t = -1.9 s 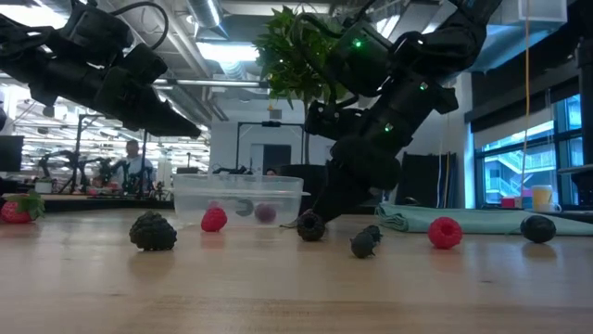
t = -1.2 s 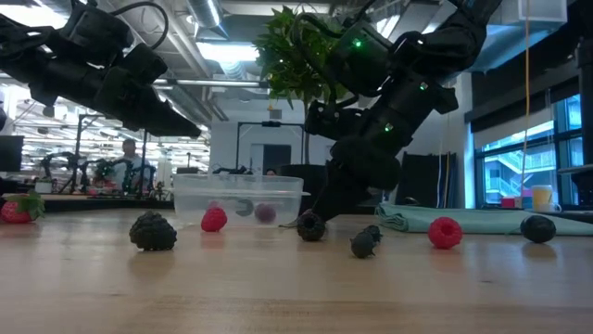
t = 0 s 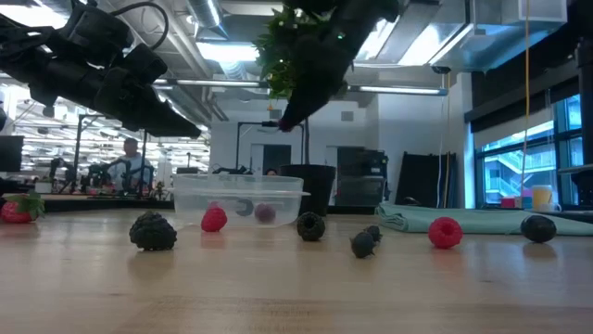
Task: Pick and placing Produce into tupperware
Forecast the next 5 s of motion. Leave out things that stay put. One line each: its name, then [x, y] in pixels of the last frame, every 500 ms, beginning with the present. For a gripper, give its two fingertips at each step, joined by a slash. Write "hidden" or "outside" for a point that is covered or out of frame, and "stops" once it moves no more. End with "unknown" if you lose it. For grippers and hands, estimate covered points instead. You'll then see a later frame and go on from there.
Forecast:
small dark red berry: [284, 123] [263, 165] [267, 184] [270, 196] [272, 204] [272, 208] stops
robot's left gripper: [200, 133]/[195, 129] [198, 135]/[193, 131] [198, 135]/[193, 131] [198, 135]/[193, 131] [198, 135]/[193, 131] [198, 135]/[193, 131] [198, 135]/[194, 131] [198, 135]/[194, 129] [202, 121]/[197, 113] [180, 117]/[174, 109] [114, 137]/[104, 126]
robot's right gripper: [283, 130]/[284, 131] [262, 173]/[263, 172] [265, 197]/[266, 196] [265, 197]/[266, 196] [270, 199]/[271, 198] [270, 199]/[272, 198] [295, 132]/[295, 136] [356, 129]/[355, 138] [364, 134]/[363, 143] [364, 134]/[362, 143] [359, 128]/[358, 138]

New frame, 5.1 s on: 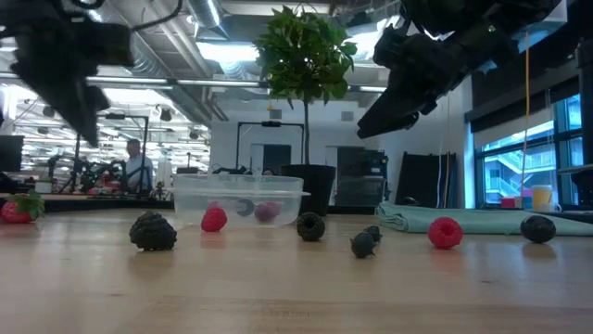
strawberry with green leaves: [21, 209] [21, 209] [21, 209] [21, 209] [21, 209] [21, 209] [21, 209] [21, 209] [25, 209] [39, 204] [90, 180]
robot's left gripper: [95, 146]/[85, 136] [44, 183]/[36, 183] [32, 193]/[23, 195] [29, 193]/[21, 195] [29, 193]/[19, 195] [32, 193]/[15, 195] [25, 204]/[6, 211] [28, 216]/[4, 226] [22, 218]/[7, 224] [22, 218]/[10, 223] [91, 186]/[81, 189]
robot's right gripper: [358, 127]/[357, 136] [352, 119]/[351, 128] stops

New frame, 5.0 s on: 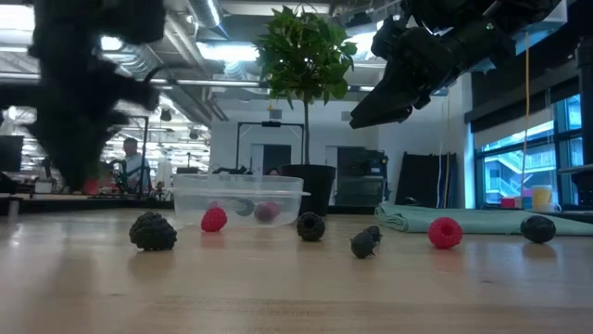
strawberry with green leaves: [90, 180] [197, 131] [221, 148] [220, 158] [219, 168] [219, 177] [213, 196] [206, 204] stops
robot's left gripper: [91, 186]/[81, 189] [199, 142]/[194, 143] [221, 160]/[218, 160] [220, 186]/[216, 188] [220, 186]/[216, 187] [220, 186]/[216, 187] [221, 186]/[216, 188] [223, 143]/[218, 142] [206, 90]/[188, 76] [167, 119]/[135, 96] [156, 120]/[122, 91]
robot's right gripper: [351, 118]/[349, 126] [351, 118]/[349, 127] [351, 118]/[349, 127] [352, 118]/[350, 127] [352, 118]/[350, 127] [352, 118]/[350, 127] [352, 118]/[350, 127] [353, 121]/[352, 129] [350, 114]/[348, 124] [352, 103]/[348, 115] [354, 105]/[349, 117]

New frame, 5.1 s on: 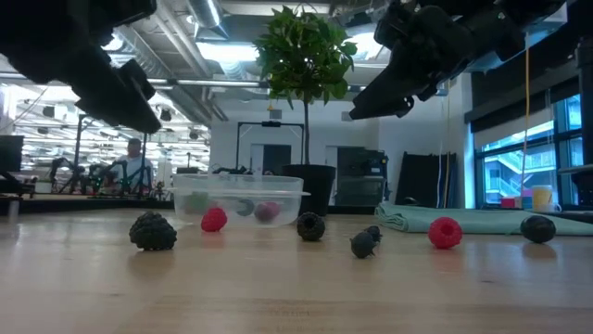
robot's left gripper: [160, 127]/[131, 99] [209, 107]/[206, 76] [216, 143]/[226, 126] [209, 175]/[230, 169] [202, 195]/[226, 191] [202, 223]/[229, 224] [207, 226]/[235, 225] [208, 227]/[237, 224] [207, 229]/[237, 223] [201, 233]/[232, 229] [200, 235]/[226, 233]
robot's right gripper: [354, 105]/[349, 117] [353, 105]/[350, 118] [360, 115]/[354, 124] [366, 125]/[357, 130] [372, 138]/[362, 141] [372, 139]/[362, 142] [374, 141]/[364, 144] [374, 142]/[364, 144] [373, 139]/[365, 145] [370, 136]/[363, 143] [369, 135]/[363, 142]

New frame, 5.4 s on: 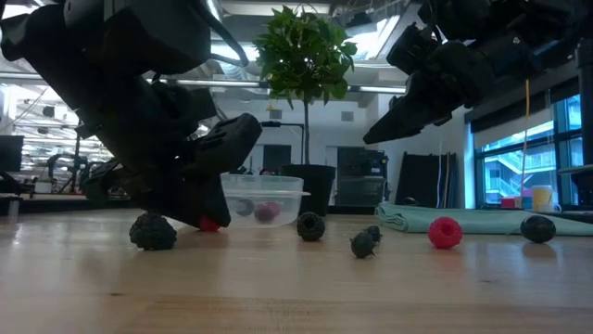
red raspberry: [210, 219] [203, 221] [236, 148] [229, 167] [221, 186] [222, 189] [221, 192] [217, 204] stops
robot's left gripper: [204, 234]/[220, 233] [204, 224]/[218, 222] [240, 154]/[252, 149] [238, 168]/[249, 167] [221, 190]/[230, 190] [221, 191]/[227, 192] [222, 191]/[226, 193] [223, 188]/[230, 192] [258, 129]/[262, 128] [238, 95]/[232, 84] [216, 85]/[204, 71]
robot's right gripper: [370, 135]/[363, 142] [370, 135]/[363, 142] [370, 136]/[362, 141] [370, 136]/[361, 139] [367, 138]/[359, 140] [361, 141]/[358, 145] [358, 136]/[357, 143] [353, 126]/[352, 134] [348, 101]/[345, 112] [365, 70]/[351, 83] [331, 94]/[317, 106]

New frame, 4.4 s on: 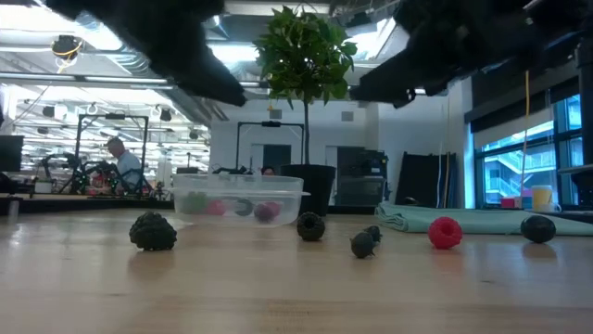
blackberry: [310, 226] [310, 226] [310, 226] [310, 226] [310, 226] [307, 226] [298, 226] [283, 217] [269, 218] [262, 224] [261, 224]
robot's left gripper: [244, 101]/[242, 94] [217, 84]/[206, 70] [215, 88]/[203, 74] [212, 95]/[200, 83] [212, 97]/[199, 85] [212, 97]/[199, 85] [211, 98]/[199, 86] [211, 99]/[199, 87] [207, 109]/[195, 97] stops
robot's right gripper: [360, 83]/[349, 95] [344, 75]/[329, 90] [302, 178]/[290, 177] [316, 225]/[301, 218] [315, 234]/[301, 226] [309, 230]/[301, 225] [301, 241]/[294, 235] [292, 224]/[286, 220] [273, 194]/[271, 193] [259, 180]/[258, 179] [260, 180]/[257, 179]

